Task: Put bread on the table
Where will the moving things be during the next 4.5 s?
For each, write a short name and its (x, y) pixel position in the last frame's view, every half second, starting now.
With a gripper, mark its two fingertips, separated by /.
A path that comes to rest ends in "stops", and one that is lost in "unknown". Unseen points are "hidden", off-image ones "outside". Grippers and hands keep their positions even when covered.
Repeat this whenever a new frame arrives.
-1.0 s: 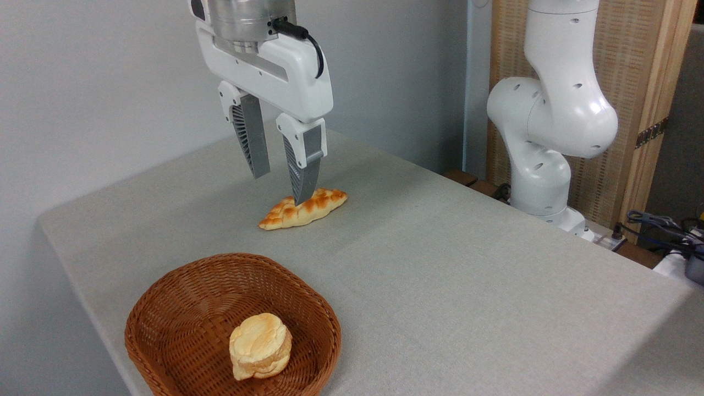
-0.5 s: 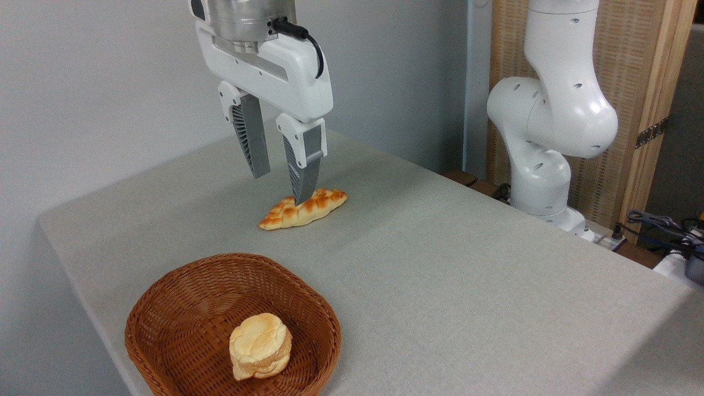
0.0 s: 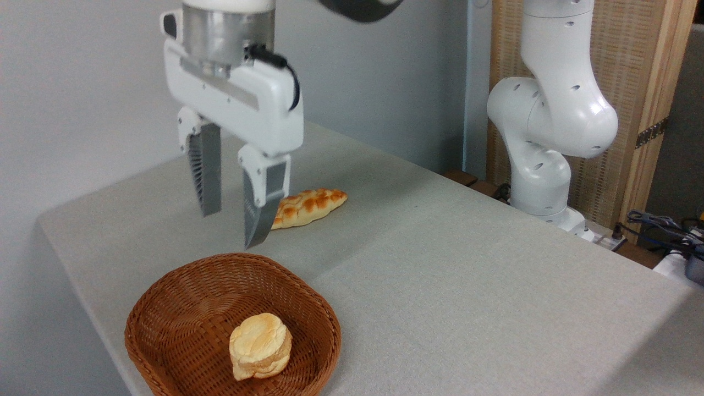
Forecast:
round bread roll: (261, 346) (261, 346) (263, 349) (263, 350) (260, 347) (283, 323) (312, 294) (338, 276) (348, 303) (350, 308)
robot gripper: (211, 213)/(252, 246) (202, 276)/(241, 310) (230, 319)/(260, 344) (245, 343)/(268, 361) (243, 339)/(260, 354) (260, 292)/(282, 310) (282, 235)/(312, 258) (295, 189)/(332, 217) (270, 190)/(317, 220) (249, 199)/(293, 227)

